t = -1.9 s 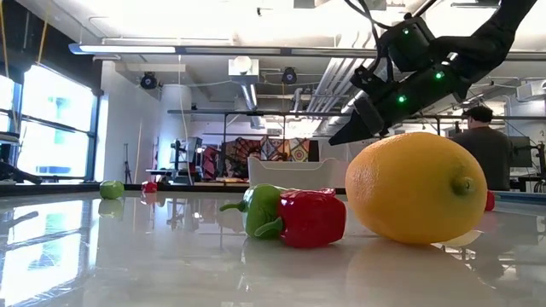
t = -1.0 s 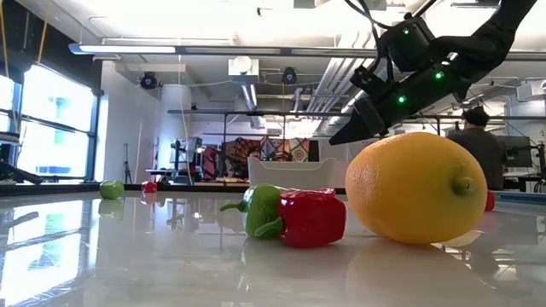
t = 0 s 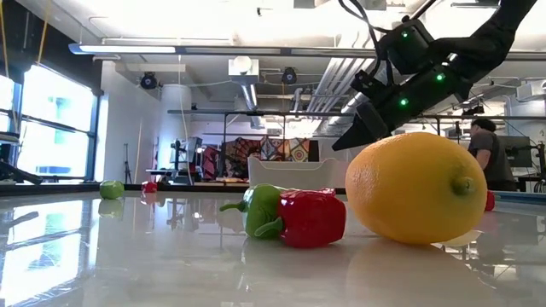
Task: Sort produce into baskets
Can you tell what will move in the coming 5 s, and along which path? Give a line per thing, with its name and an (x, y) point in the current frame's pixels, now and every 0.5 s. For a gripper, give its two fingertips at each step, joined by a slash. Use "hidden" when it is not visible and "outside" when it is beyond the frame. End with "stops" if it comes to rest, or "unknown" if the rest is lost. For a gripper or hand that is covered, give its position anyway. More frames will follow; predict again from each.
green pepper: hidden hidden hidden hidden hidden hidden hidden (290, 184) (288, 158) (296, 154) hidden
robot's left gripper: outside outside (97, 58)/(97, 58) (182, 80)/(182, 80) (195, 88)/(195, 88) (196, 99)/(196, 99) (197, 104)/(197, 104) stops
robot's right gripper: (333, 150)/(333, 150) (333, 147)/(333, 147) (326, 141)/(326, 141) (313, 126)/(314, 131) (289, 171)/(294, 173) (289, 192)/(295, 189) (294, 196)/(300, 196) (291, 195)/(294, 196) (276, 144)/(279, 145) (299, 168)/(303, 168) (302, 178)/(309, 177)

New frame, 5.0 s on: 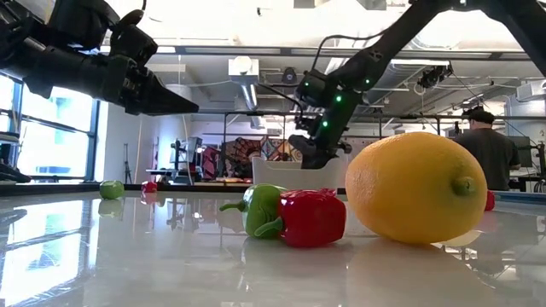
red pepper: (309, 219) (309, 219) (309, 219) (309, 219) (309, 219) (309, 219) (309, 219) (309, 219) (309, 219) (308, 220) (360, 134)
robot's left gripper: (198, 108)/(198, 108) (198, 108)/(198, 108) (198, 108)/(198, 108) (198, 107)/(198, 107) (198, 108)/(198, 108) (195, 116)/(195, 116) (194, 118)/(194, 118) (193, 119)/(193, 119) stops
robot's right gripper: (302, 177)/(309, 177) (292, 142)/(300, 140) (282, 131)/(283, 131) (315, 128)/(309, 133) (309, 99)/(303, 114) (313, 35)/(310, 72) (293, 85)/(294, 111) (322, 193)/(308, 187) (329, 231)/(314, 214) (305, 223)/(300, 217) (311, 73)/(308, 79)

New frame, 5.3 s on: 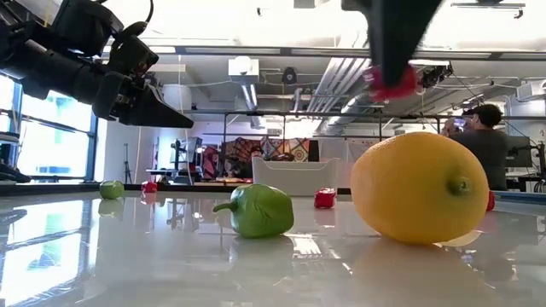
red pepper: (392, 81) (531, 84) hidden hidden hidden hidden hidden hidden hidden hidden hidden
robot's right gripper: (399, 81)/(393, 83) (538, 86)/(535, 87) outside outside outside outside outside outside outside (480, 154)/(479, 154) (433, 167)/(434, 163)

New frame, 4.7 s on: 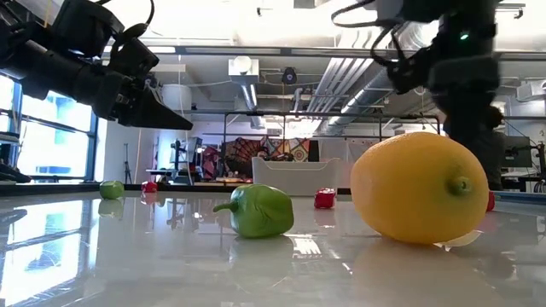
yellow lemon: hidden hidden hidden hidden (282, 69) (277, 31) (273, 20) (269, 14) (270, 11) (270, 17) (250, 53)
robot's left gripper: (191, 125)/(191, 125) (192, 127)/(192, 127) (189, 134)/(189, 134) (194, 123)/(194, 123) (231, 88)/(231, 87) (258, 72)/(256, 63) (263, 43)/(257, 25) (269, 33)/(263, 12) (271, 25)/(264, 4) (271, 28)/(266, 13) (262, 70)/(255, 60)
robot's right gripper: (459, 160)/(459, 159) (431, 176)/(432, 173) (449, 192)/(448, 192) (353, 158)/(353, 161) (279, 61)/(280, 69) (276, 10)/(275, 24) (273, 1)/(273, 16) outside/(269, 7) outside/(269, 8) outside/(268, 15) outside/(289, 15)

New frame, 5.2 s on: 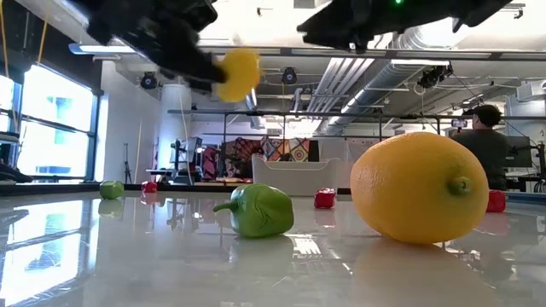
robot's left gripper: (239, 87)/(229, 76) (62, 83)/(31, 63) outside outside outside outside outside outside outside outside outside
robot's right gripper: (296, 30)/(302, 40) (304, 62)/(305, 63) (304, 63)/(305, 64) (305, 71)/(306, 71) (305, 71)/(305, 71) (305, 71)/(306, 71) (305, 71)/(305, 71) (305, 71)/(305, 71) (305, 72)/(306, 72) stops

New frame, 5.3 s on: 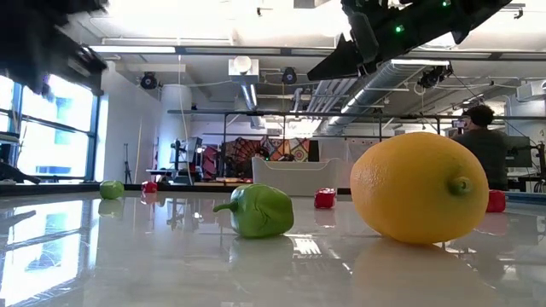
green pepper: (112, 189) (112, 189) (112, 189) (95, 190) (78, 190) (75, 190) (73, 190) (83, 186) (93, 182) (217, 146) (265, 122)
robot's left gripper: (33, 82)/(33, 82) (129, 146)/(129, 146) (114, 170)/(119, 176) (105, 176)/(108, 184) (87, 173)/(80, 175) (93, 182)/(88, 186) (90, 184)/(80, 187) (86, 189)/(77, 192) (100, 186)/(100, 186) (245, 139)/(245, 139) (276, 132)/(276, 132)

